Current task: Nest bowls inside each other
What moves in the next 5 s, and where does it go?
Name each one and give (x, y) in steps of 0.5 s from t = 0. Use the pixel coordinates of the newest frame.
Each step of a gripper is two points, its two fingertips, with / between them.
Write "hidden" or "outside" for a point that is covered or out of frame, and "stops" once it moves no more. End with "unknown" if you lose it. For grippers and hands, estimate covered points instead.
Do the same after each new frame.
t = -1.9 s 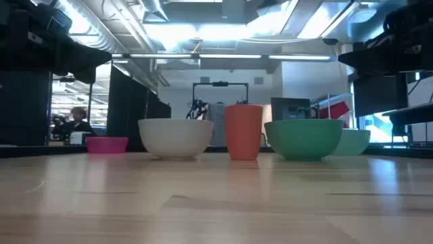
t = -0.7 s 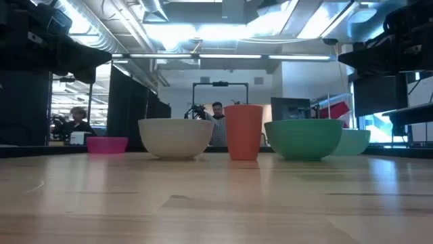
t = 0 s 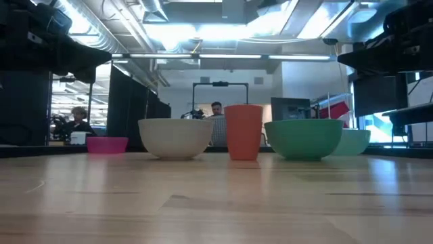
beige bowl: (176, 138) (176, 138) (176, 138) (176, 138) (176, 138) (177, 138) (177, 138) (197, 81) (265, 59) (298, 82) (300, 103)
robot's left gripper: (112, 59)/(112, 59) (123, 39)/(123, 39) (165, 17)/(165, 17) (181, 85)/(183, 83) (168, 124)/(169, 122) (168, 127)/(170, 125) (171, 137)/(173, 135) (191, 112)/(191, 112) (257, 71)/(257, 71) (284, 89)/(284, 89) (287, 111)/(287, 111)
robot's right gripper: (338, 65)/(338, 65) (338, 63)/(338, 63) (337, 53)/(337, 53) (337, 52)/(337, 52) (336, 63)/(336, 63) (336, 66)/(336, 66) (336, 66)/(336, 66) (337, 65)/(337, 65) (338, 64)/(338, 64) (340, 45)/(340, 45) (343, 33)/(343, 33)

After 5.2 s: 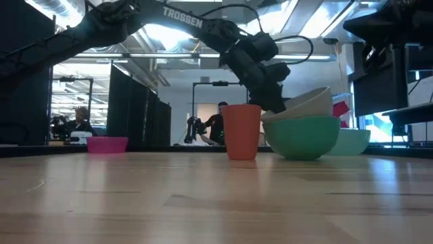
beige bowl: (300, 111) (301, 126) stops
dark blue bowl: hidden hidden hidden hidden hidden hidden hidden hidden hidden (331, 46) (304, 84)
robot's left gripper: (286, 118)/(287, 118) (287, 113)/(290, 110) (284, 72)/(288, 65) outside outside outside outside outside outside outside outside
robot's right gripper: (343, 31)/(343, 31) (344, 30)/(344, 30) (352, 9)/(352, 9) outside outside outside outside outside outside (326, 80)/(326, 80) (303, 91)/(303, 91)

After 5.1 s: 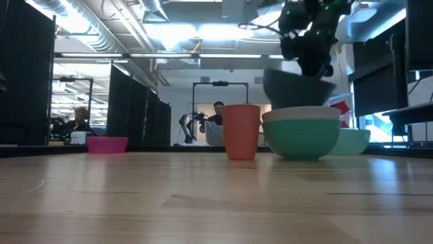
dark blue bowl: (298, 91) (300, 105) (301, 114) (302, 119) stops
small pink bowl: (107, 145) (107, 145) (107, 145) (107, 145) (107, 145) (107, 145) (107, 145) (107, 145) (107, 144) (142, 117) (221, 61)
robot's left gripper: outside outside outside outside outside (150, 70)/(154, 68) (115, 112)/(121, 113) (111, 133)/(116, 134) (110, 147)/(114, 148) (164, 112)/(165, 112) (230, 48)/(230, 48)
robot's right gripper: (303, 98)/(303, 98) (304, 113)/(304, 113) (305, 117)/(306, 119) (303, 100)/(305, 103) (323, 89)/(327, 91) (313, 77)/(315, 82) (304, 55)/(305, 63) (303, 51)/(304, 59) (304, 46)/(305, 55) (306, 48)/(307, 56) (307, 50)/(308, 57)

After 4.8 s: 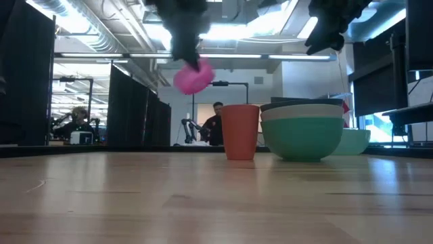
small pink bowl: (194, 77) (262, 37) (280, 61) (288, 80) (288, 88) hidden hidden hidden hidden hidden hidden
robot's left gripper: (198, 73)/(198, 73) (259, 39)/(259, 39) (288, 55)/(288, 55) (287, 75)/(287, 75) (286, 86)/(286, 85) (273, 79)/(274, 75) (232, 62)/(233, 58) (209, 70)/(210, 66) (207, 72)/(208, 68) (205, 72)/(205, 68) (202, 72)/(202, 69)
robot's right gripper: (307, 50)/(308, 57) (307, 50)/(309, 57) (309, 51)/(310, 59) (310, 52)/(312, 60) (311, 52)/(312, 60) (315, 61)/(316, 68) (329, 85)/(330, 91) (333, 98)/(334, 103) (322, 109)/(325, 113) (311, 106)/(314, 110) (310, 116)/(314, 119)

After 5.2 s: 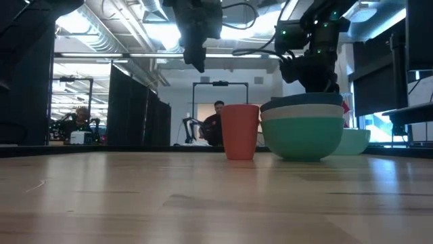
beige bowl: (302, 125) (322, 121) (342, 117) (363, 113) stops
green bowl: (302, 139) (323, 137) (343, 135) (363, 134) (359, 133) stops
dark blue bowl: (302, 115) (322, 109) (342, 103) (362, 96) (359, 95) stops
pale mint bowl: (342, 142) hidden hidden hidden hidden hidden hidden hidden hidden (302, 141) (301, 141)
robot's right gripper: (310, 121)/(314, 124) (316, 128)/(318, 130) (334, 126)/(333, 127) (337, 116)/(336, 120) (324, 81)/(323, 88) (301, 104)/(304, 105) (309, 126)/(313, 125) (317, 141)/(321, 139) (322, 147)/(323, 147) (308, 147)/(308, 147) (304, 146)/(304, 146)

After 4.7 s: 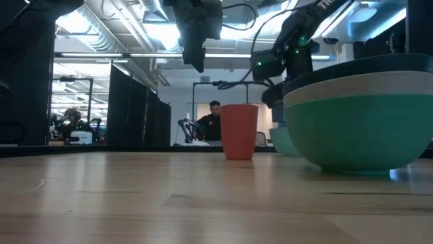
beige bowl: (359, 112) (359, 112) (359, 112) (359, 112) (359, 112) (359, 112) (359, 112) (365, 110) (321, 56) (299, 99) (298, 113)
green bowl: (359, 133) (359, 133) (359, 133) (359, 133) (359, 133) (359, 133) (359, 133) (365, 132) (319, 75) (298, 110) (298, 124)
dark blue bowl: (359, 95) (359, 95) (359, 95) (359, 95) (359, 95) (359, 95) (359, 95) (365, 94) (322, 45) (300, 91) (299, 105)
robot's right gripper: (305, 147)/(305, 147) (302, 141)/(301, 141) (298, 108)/(297, 111) (330, 61)/(326, 70) (327, 74)/(322, 84) (346, 105)/(340, 113) (347, 130)/(343, 137) (331, 124)/(331, 126) (305, 85)/(305, 86) (300, 101)/(300, 101) (299, 127)/(299, 127)

